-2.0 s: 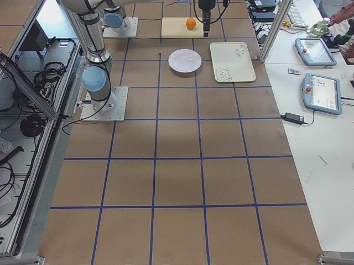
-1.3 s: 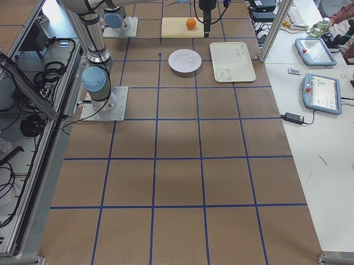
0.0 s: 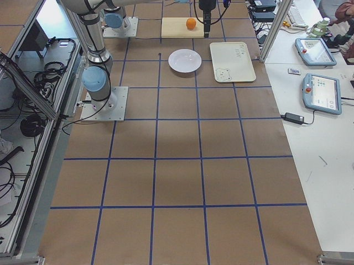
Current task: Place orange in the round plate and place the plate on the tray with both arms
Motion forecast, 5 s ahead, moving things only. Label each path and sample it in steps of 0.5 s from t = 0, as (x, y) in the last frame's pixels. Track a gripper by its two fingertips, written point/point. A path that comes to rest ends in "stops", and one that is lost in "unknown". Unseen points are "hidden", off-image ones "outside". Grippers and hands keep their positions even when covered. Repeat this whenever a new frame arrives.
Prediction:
orange: (191, 24) (191, 24) (191, 24) (191, 24) (191, 24) (191, 25) (192, 27) (193, 29) (192, 35) (188, 47) (184, 59)
left gripper: outside outside outside outside outside (190, 24)/(191, 20) (192, 28)/(193, 23) (194, 32)/(194, 26) (194, 38)/(193, 32) (191, 47)/(190, 42) (188, 57)/(186, 53)

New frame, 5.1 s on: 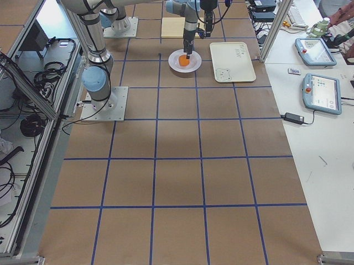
orange: (184, 61) (184, 61) (185, 62) (185, 62) (185, 62) hidden hidden hidden hidden hidden (197, 46)
white round plate: (185, 61) (185, 61) (185, 61) (185, 61) (185, 61) (185, 61) (185, 61) (185, 60) (185, 60) (191, 54) (198, 48)
right gripper: (208, 36)/(208, 31) (203, 48)/(203, 42) (199, 59)/(198, 53) (195, 69)/(194, 63) (191, 78)/(191, 71) (187, 81)/(187, 74) (184, 81)/(184, 74) (183, 77)/(183, 72) (182, 73)/(182, 70) (186, 67)/(186, 64) (192, 61)/(192, 58)

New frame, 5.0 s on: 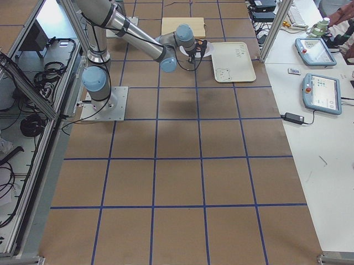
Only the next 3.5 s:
orange: (196, 45) (208, 48) (220, 51) (232, 54) (232, 58) stops
white round plate: (197, 47) (208, 51) (220, 54) (231, 57) (233, 58) stops
right gripper: (191, 60)/(191, 57) (202, 64)/(202, 61) (214, 67)/(214, 65) (225, 71)/(225, 68) (228, 72)/(227, 67) (229, 73)/(229, 66) (216, 55)/(215, 49) (204, 39)/(204, 34)

